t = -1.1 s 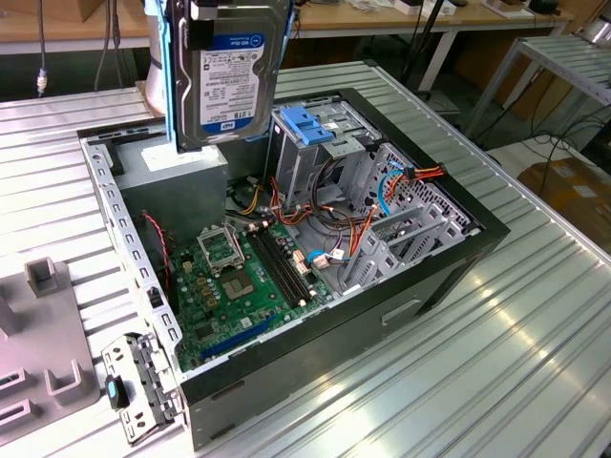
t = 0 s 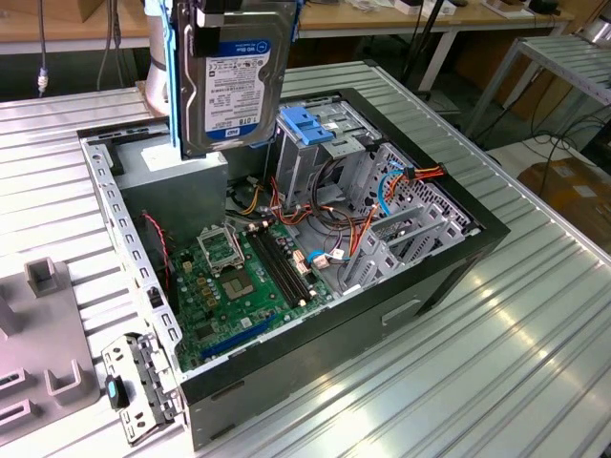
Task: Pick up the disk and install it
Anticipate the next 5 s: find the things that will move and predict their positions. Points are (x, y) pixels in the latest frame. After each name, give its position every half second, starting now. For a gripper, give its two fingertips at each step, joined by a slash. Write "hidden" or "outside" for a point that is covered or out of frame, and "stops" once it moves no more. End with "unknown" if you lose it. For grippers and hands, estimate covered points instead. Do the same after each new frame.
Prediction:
hard disk in blue caddy: (233, 76) (236, 81) (239, 85) (242, 89) (245, 94) (250, 99) (254, 104) (261, 109) (271, 115) (280, 119) (294, 120)
gripper: (194, 41)/(207, 57) (197, 44)/(210, 61) (201, 48)/(214, 66) (205, 53)/(218, 71) (207, 57)/(221, 75) (212, 63)/(226, 81) (216, 69)/(231, 87) (220, 74)/(234, 93) (230, 83)/(246, 103) (245, 86)/(261, 105) (260, 87)/(276, 106)

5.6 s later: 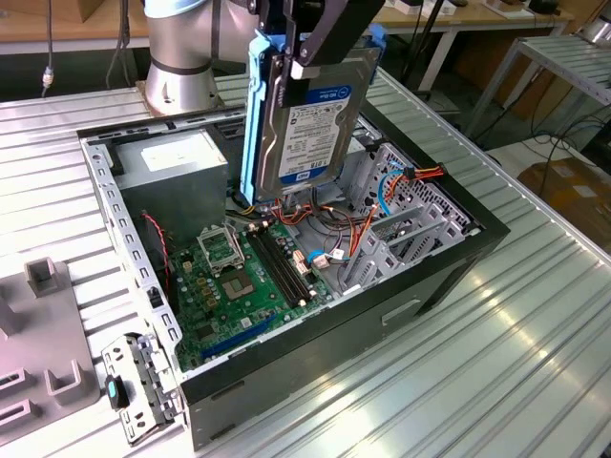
hard disk in blue caddy: (309, 120) (328, 129) (346, 138) (365, 146) (383, 155) (400, 156) (417, 153) (433, 149) (442, 148) (446, 149) (447, 151)
gripper: (278, 87)/(294, 105) (290, 88)/(306, 105) (303, 99)/(321, 117) (317, 112)/(336, 131) (343, 124)/(363, 144) (386, 123)/(407, 142) (407, 122)/(428, 139) (429, 118)/(449, 135) (447, 115)/(467, 131) (445, 115)/(465, 131) (443, 121)/(463, 137)

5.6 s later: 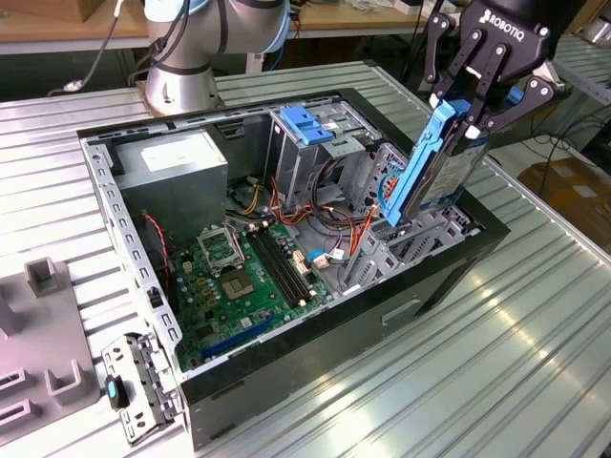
hard disk in blue caddy: (439, 161) (434, 163) (430, 166) (427, 169) (425, 171) (422, 174) (421, 176) (420, 178) (420, 179) stops
gripper: (436, 133)/(454, 150) (430, 137)/(449, 153) (426, 138)/(444, 154) (423, 143)/(440, 159) (420, 147)/(437, 164) (419, 150)/(436, 166) (418, 151)/(435, 168) (417, 154)/(434, 170) stops

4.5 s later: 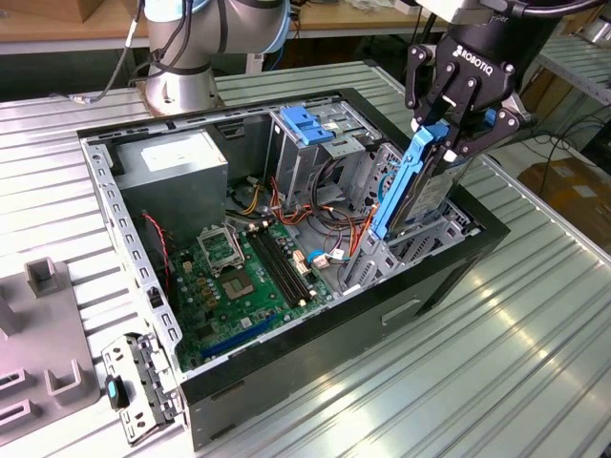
hard disk in blue caddy: (420, 179) (418, 183) (416, 187) (413, 192) (411, 198) (407, 205) (404, 211) (400, 217) (397, 225) (394, 234) (391, 243)
gripper: (417, 154)/(434, 170) (415, 157)/(432, 173) (413, 161)/(429, 177) (410, 166)/(426, 182) (406, 173)/(422, 189) (402, 179)/(418, 195) (398, 187)/(413, 203) (394, 194)/(408, 210) stops

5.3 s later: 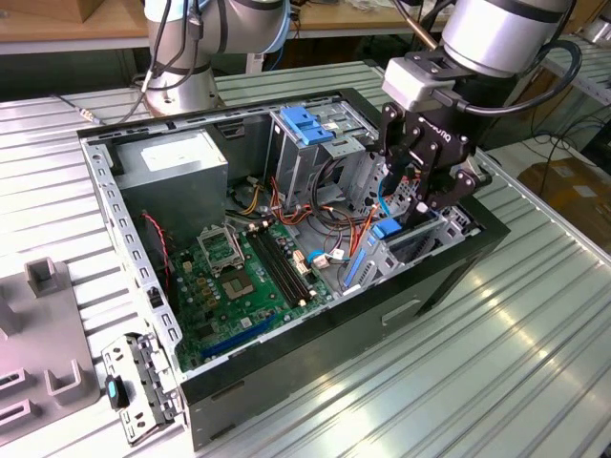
gripper: (389, 193)/(410, 216) (389, 194)/(410, 216) (398, 205)/(399, 206) (398, 206)/(399, 206) (398, 206)/(399, 206) (398, 206)/(399, 206) (400, 205)/(401, 206) (408, 203)/(408, 203) (412, 205)/(412, 206) (420, 206)/(420, 207) (423, 205)/(424, 205)

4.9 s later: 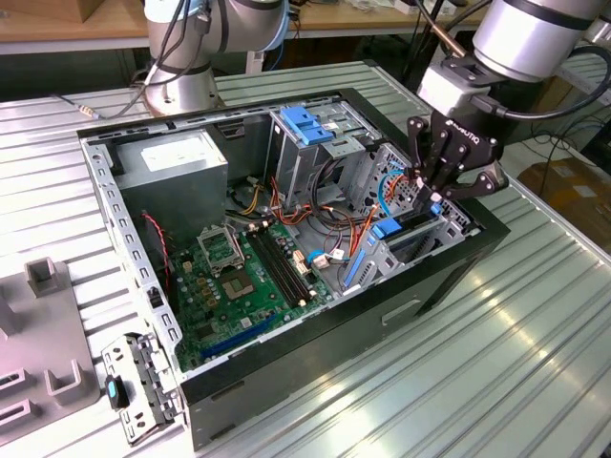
gripper: (423, 205)/(423, 206) (428, 203)/(429, 203) (438, 199)/(438, 199) (441, 198)/(441, 198) (446, 190)/(446, 190) (447, 185)/(447, 185) (445, 178)/(446, 179) (438, 171)/(443, 174) (434, 167)/(444, 174) (435, 167)/(445, 174) (435, 166)/(449, 174)

